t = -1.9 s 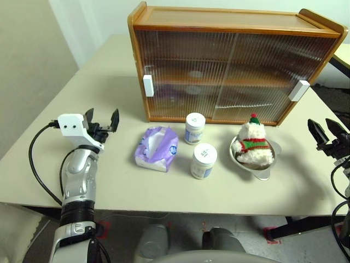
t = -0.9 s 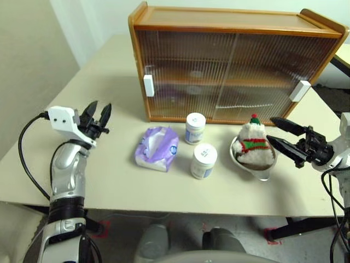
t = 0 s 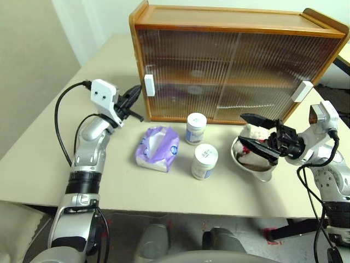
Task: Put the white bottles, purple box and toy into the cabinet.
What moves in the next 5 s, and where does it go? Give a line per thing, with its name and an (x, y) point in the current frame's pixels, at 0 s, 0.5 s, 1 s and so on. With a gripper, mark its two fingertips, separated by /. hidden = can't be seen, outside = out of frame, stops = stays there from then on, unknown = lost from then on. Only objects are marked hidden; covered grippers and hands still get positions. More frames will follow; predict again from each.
ribbed glass sliding door with white handle: (186, 73) (194, 73) (199, 74) (209, 75) (227, 76) (249, 75) (253, 74) (251, 73) (248, 72) stops
purple tissue pack: (157, 149) (162, 148) (162, 147) (162, 147) (162, 147) (157, 148) (151, 150) (149, 149) (148, 149) (148, 142) (149, 123)
white bottle with blue label: (196, 129) (201, 129) (201, 128) (202, 128) (201, 128) (194, 128) (188, 128) (187, 127) stops
white bottle with blue label: (204, 162) (209, 162) (209, 161) (209, 161) (209, 161) (203, 160) (198, 159) (197, 159) stops
left gripper: (139, 85)/(142, 86) (146, 83)/(149, 84) (153, 83)/(156, 85) (165, 84)/(167, 86) (182, 85)/(184, 87) (199, 84)/(201, 86) (200, 89)/(202, 91) (172, 113)/(173, 115) (144, 137)/(145, 139) (134, 139)/(136, 142) (136, 122)/(138, 125)
right gripper: (238, 137)/(240, 115) (236, 134)/(240, 113) (235, 133)/(239, 111) (234, 131)/(238, 109) (235, 123)/(241, 104) (239, 124)/(248, 107) (240, 126)/(251, 110) (237, 127)/(246, 109) (233, 127)/(241, 109) (230, 127)/(238, 109) (228, 128)/(236, 109)

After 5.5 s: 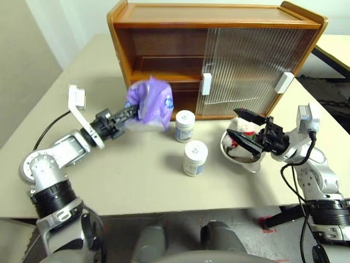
purple tissue pack: (149, 105) (158, 86) (165, 73) (171, 62) (172, 61) (169, 56) (165, 54) stops
left gripper: (138, 105)/(139, 108) (146, 80)/(148, 84) (153, 59)/(156, 63) (157, 49)/(161, 53) (168, 73)/(171, 75) (167, 68)/(170, 70) (163, 75)/(170, 80) (158, 97)/(172, 109) (165, 108)/(179, 122) (174, 116)/(187, 130) (183, 124)/(195, 139)

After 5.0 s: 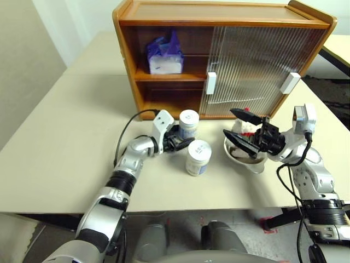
white bottle with blue label: (188, 125) (183, 117) (175, 108) (168, 99) (170, 98) (170, 96) (171, 96) (165, 96) (166, 95) (170, 94) (175, 96)
left gripper: (183, 124)/(195, 139) (178, 118)/(190, 129) (170, 110)/(183, 118) (162, 101)/(177, 107) (163, 101)/(178, 106) (162, 99)/(178, 104) (161, 99)/(181, 103) (156, 96)/(174, 99) (157, 95)/(174, 98) (162, 95)/(179, 98) (167, 96)/(184, 100)
right gripper: (223, 130)/(230, 110) (221, 129)/(229, 110) (218, 128)/(226, 109) (215, 127)/(224, 108) (213, 129)/(223, 110) (213, 130)/(222, 111) (212, 130)/(222, 110) (209, 131)/(218, 111) (208, 132)/(216, 112) stops

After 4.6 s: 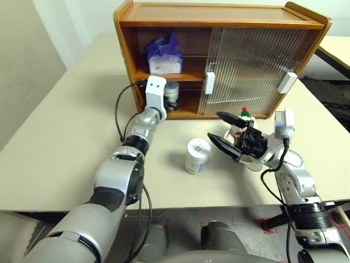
ribbed glass sliding door with white handle: (251, 70) (247, 69) (248, 70) (247, 69) (247, 69) (247, 69) (247, 69) (240, 68) stops
purple tissue pack: (164, 56) (159, 56) (160, 56) (160, 56) (159, 56) (159, 56) (159, 56) (153, 56) stops
white bottle with blue label: (171, 94) (177, 96) (173, 95) (172, 95) (172, 95) (175, 95) (186, 94) stops
white bottle with blue label: (197, 156) (194, 157) (195, 157) (195, 157) (194, 157) (194, 157) (194, 157) (190, 157) stops
left gripper: (162, 95)/(180, 98) (168, 96)/(185, 100) (150, 101)/(173, 105) (154, 96)/(168, 99) (159, 92)/(162, 93) (164, 90)/(167, 91) (177, 94)/(179, 96) (180, 103)/(183, 105) (166, 117)/(170, 127) (169, 138)/(176, 162) (191, 149)/(197, 177)
right gripper: (207, 133)/(216, 113) (206, 131)/(214, 111) (205, 132)/(212, 112) (204, 133)/(212, 113) (203, 134)/(211, 113) (204, 134)/(212, 114) (205, 136)/(214, 116) (207, 135)/(216, 116) (210, 133)/(220, 114) (216, 130)/(225, 112) (216, 129)/(226, 110)

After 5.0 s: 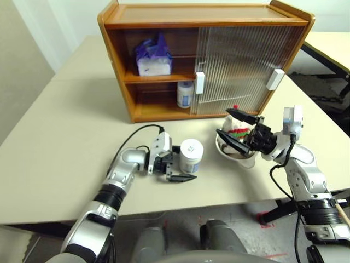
ribbed glass sliding door with white handle: (240, 68) (237, 70) (243, 68) (242, 68) (242, 68) (241, 68) (244, 68) (241, 68) (238, 68) (231, 69) (237, 69)
white bottle with blue label: (191, 156) (187, 146) (164, 103) (161, 98) (160, 96) (160, 96) (162, 96) (161, 96) (158, 97) hidden hidden
left gripper: (191, 149)/(197, 177) (190, 144)/(195, 161) (157, 105)/(174, 111) (154, 101)/(170, 106) (152, 99)/(168, 103) (148, 100)/(171, 105) (165, 114)/(178, 121) (208, 99)/(212, 102) (207, 83)/(210, 85) (187, 83)/(189, 84) (183, 82)/(186, 84)
right gripper: (216, 129)/(226, 110) (216, 129)/(225, 109) (215, 128)/(225, 109) (215, 129)/(225, 109) (215, 129)/(225, 110) (215, 130)/(225, 110) (219, 126)/(229, 107) (229, 127)/(241, 109) (231, 129)/(243, 110) (230, 128)/(242, 109) (228, 125)/(240, 107)

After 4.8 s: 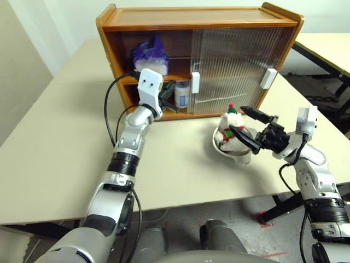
ribbed glass sliding door with white handle: (234, 70) (242, 69) (240, 69) (235, 68) (228, 68) (214, 69) (189, 72) (167, 74) (158, 74) (158, 72) (168, 71)
purple tissue pack: (150, 59) (155, 57) (153, 57) (151, 57) (149, 57) (146, 58) (142, 60) (142, 60) (144, 59) (149, 58) (159, 56)
white bottle with blue label: (182, 94) (186, 94) hidden hidden hidden (178, 95) (176, 95) (176, 95) (177, 95) (182, 95) (191, 96)
white bottle with blue label: hidden hidden (160, 97) (158, 97) (156, 97) (154, 98) hidden (150, 99) (152, 99) (157, 98) (166, 97)
left gripper: (173, 81)/(176, 82) (199, 85)/(201, 87) (209, 82)/(212, 84) (206, 81)/(209, 83) (199, 79)/(202, 81) (189, 79)/(191, 81) (168, 80)/(171, 82) (147, 82)/(149, 83) (134, 85)/(136, 86) (135, 93)/(145, 99) (147, 108)/(165, 124)
right gripper: (229, 125)/(240, 107) (227, 125)/(239, 107) (227, 126)/(239, 107) (227, 127)/(238, 108) (227, 128)/(238, 109) (226, 129)/(237, 110) (225, 128)/(235, 109) (224, 129)/(233, 110) (223, 129)/(231, 110) (224, 128)/(232, 109) (251, 107)/(258, 97)

